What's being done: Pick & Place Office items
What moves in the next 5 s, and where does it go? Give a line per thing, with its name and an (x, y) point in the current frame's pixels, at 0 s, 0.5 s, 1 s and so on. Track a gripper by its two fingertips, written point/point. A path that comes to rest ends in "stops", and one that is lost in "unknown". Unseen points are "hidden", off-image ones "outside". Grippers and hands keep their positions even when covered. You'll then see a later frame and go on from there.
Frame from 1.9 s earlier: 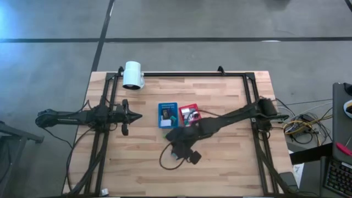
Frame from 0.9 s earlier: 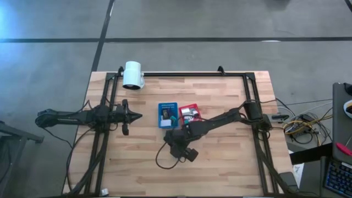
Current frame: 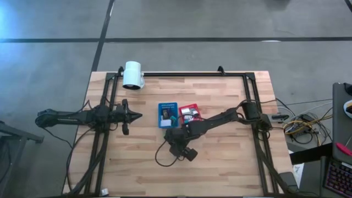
robot's right gripper: (178, 157)/(172, 152) (177, 157)/(173, 153) (179, 152)/(175, 149) (186, 131)/(184, 126) (190, 118)/(189, 113) (190, 119)/(190, 114) (187, 121)/(187, 116) (187, 122)/(187, 113) (195, 115)/(196, 106) (215, 105)/(215, 104) (221, 107)/(221, 107)

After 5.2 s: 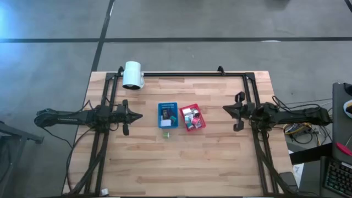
small green and white item: (166, 135) (166, 135) (166, 135) hidden hidden hidden hidden hidden (151, 122) (146, 118) (141, 114)
robot's left gripper: (142, 116)/(143, 116) (143, 116)/(143, 116) (150, 120)/(150, 120) (167, 133)/(166, 138) (168, 132)/(167, 142) (166, 130)/(166, 140) (167, 134)/(166, 139) (167, 129)/(167, 134) (152, 120)/(152, 125) (143, 118)/(143, 122) (142, 117)/(142, 122)

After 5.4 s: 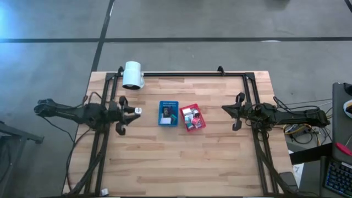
small green and white item: (137, 111) (161, 102) (185, 106) (189, 116) (192, 124) stops
robot's left gripper: (140, 111)/(140, 116) (161, 99)/(162, 105) (190, 106)/(190, 110) (190, 119)/(190, 123) (192, 115)/(192, 124) (171, 109)/(170, 115) (143, 109)/(143, 109) (139, 110)/(139, 110) stops

